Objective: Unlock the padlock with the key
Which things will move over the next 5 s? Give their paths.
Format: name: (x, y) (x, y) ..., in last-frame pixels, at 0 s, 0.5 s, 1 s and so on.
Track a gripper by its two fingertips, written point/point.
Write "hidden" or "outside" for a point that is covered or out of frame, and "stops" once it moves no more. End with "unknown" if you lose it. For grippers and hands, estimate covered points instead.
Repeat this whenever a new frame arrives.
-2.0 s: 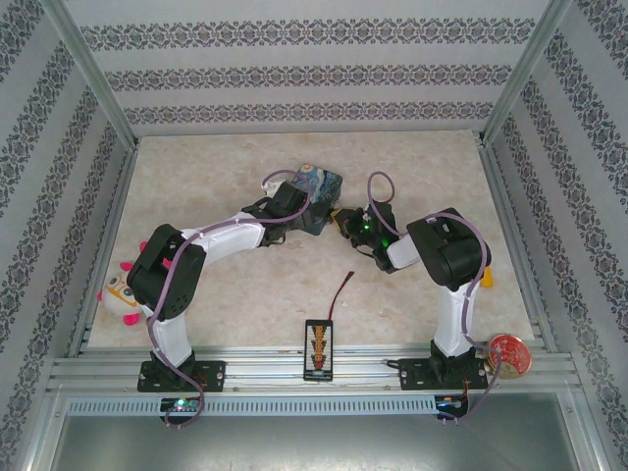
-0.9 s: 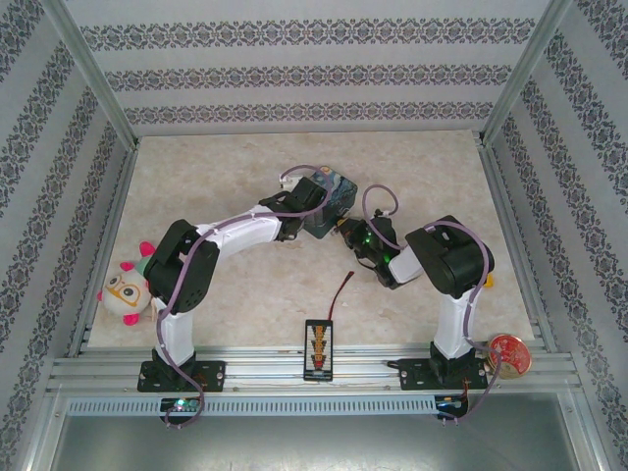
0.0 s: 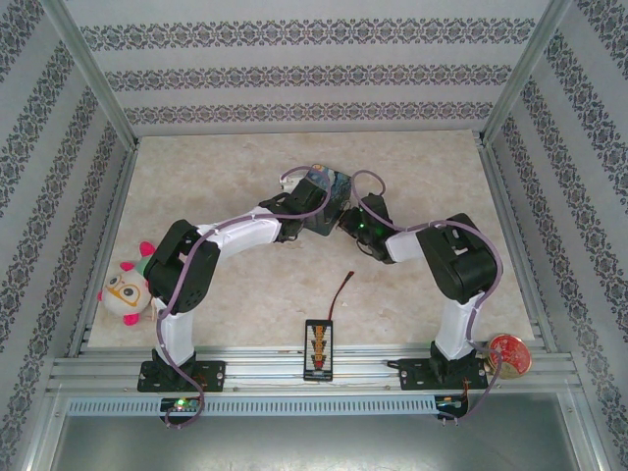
small silver key: (341, 221) (344, 214) (343, 220) (342, 226) (343, 226) (347, 227) (347, 224) (350, 219) (351, 214) (352, 217) (353, 224)
robot's left gripper: (281, 213)/(314, 211) (282, 214)/(315, 211) (279, 216)/(312, 213) (273, 217)/(307, 216) (299, 199)/(334, 204) (302, 216)/(334, 222) (303, 217)/(332, 221) (304, 217)/(332, 221) (304, 216)/(332, 220) stops

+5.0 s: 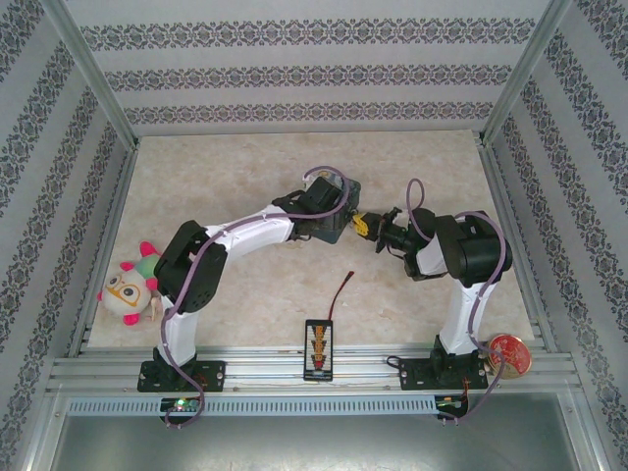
blue Starry Night tin box: (333, 208) (339, 214) (339, 214) (337, 212) (335, 209) (328, 202) (323, 198) (324, 200) (324, 199) (322, 195) (321, 192)
small black padlock: (353, 217) (353, 230) (353, 231) (353, 228) (354, 222) (353, 209) (350, 204) (351, 209) (351, 208) (349, 204) (351, 199)
small silver key: (353, 224) (352, 236) (352, 237) (351, 235) (351, 230) (352, 217) (350, 211) (349, 216) (349, 215) (348, 211) (352, 205)
robot's left gripper: (305, 213)/(332, 215) (305, 210)/(336, 213) (305, 210)/(337, 214) (304, 212)/(337, 216) (304, 213)/(333, 216) (306, 213)/(332, 216) (304, 211)/(335, 215) (312, 180)/(345, 186) (314, 187)/(345, 196) stops
robot's right gripper: (355, 219)/(355, 219) (355, 235)/(355, 235) (355, 238)/(355, 238) (356, 237)/(356, 237) (357, 227)/(357, 227) (358, 213)/(358, 213) (352, 204)/(352, 204) (354, 211)/(354, 211) (355, 211)/(355, 211) (352, 204)/(352, 204) (350, 194)/(350, 194)

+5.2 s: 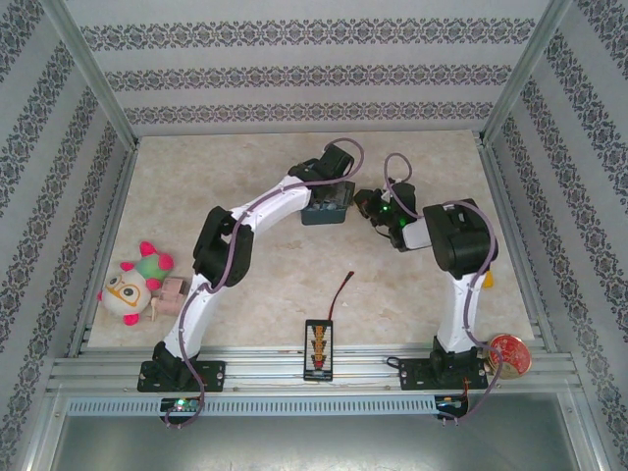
blue Starry Night tin box: (323, 192) (326, 223) (318, 225) (312, 225) (311, 225) (311, 225) (313, 225) (304, 218) stops
small black padlock: (353, 197) (354, 233) (345, 237) stops
small silver key: (355, 203) (355, 239) (341, 245) stops
robot's left gripper: (319, 190)/(344, 196) (321, 216)/(345, 225) (314, 218)/(340, 227) (298, 219)/(329, 229) (277, 225)/(312, 226) (284, 259)/(313, 251) (297, 253)/(317, 244) (271, 223)/(288, 211) (270, 216)/(291, 203) (213, 208)/(244, 197) (184, 234)/(221, 231)
robot's right gripper: (354, 195)/(354, 195) (361, 233)/(361, 233) (362, 236)/(367, 243) (356, 214)/(363, 218) (344, 191)/(353, 195) (325, 181)/(336, 182) (326, 199)/(334, 200) (323, 215)/(333, 217) (326, 213)/(338, 217) (371, 207)/(394, 210) (410, 232)/(447, 234)

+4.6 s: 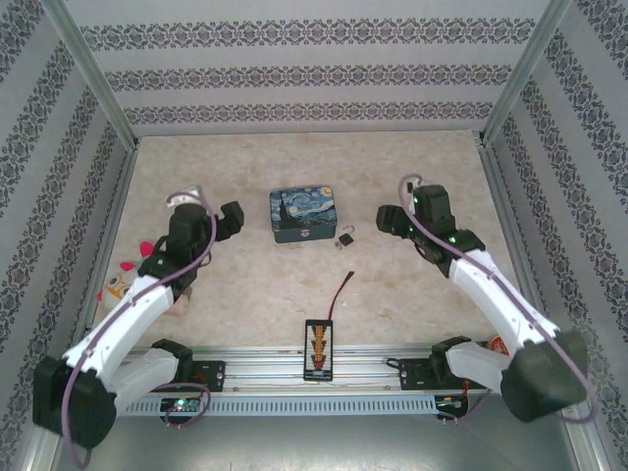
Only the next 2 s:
robot's left gripper: (201, 217)/(234, 206) (186, 231)/(222, 229) (190, 224)/(224, 225) stops
robot's right gripper: (384, 213)/(410, 217) (411, 232)/(448, 233) (410, 218)/(445, 220) (412, 220)/(445, 222) (403, 213)/(435, 212)

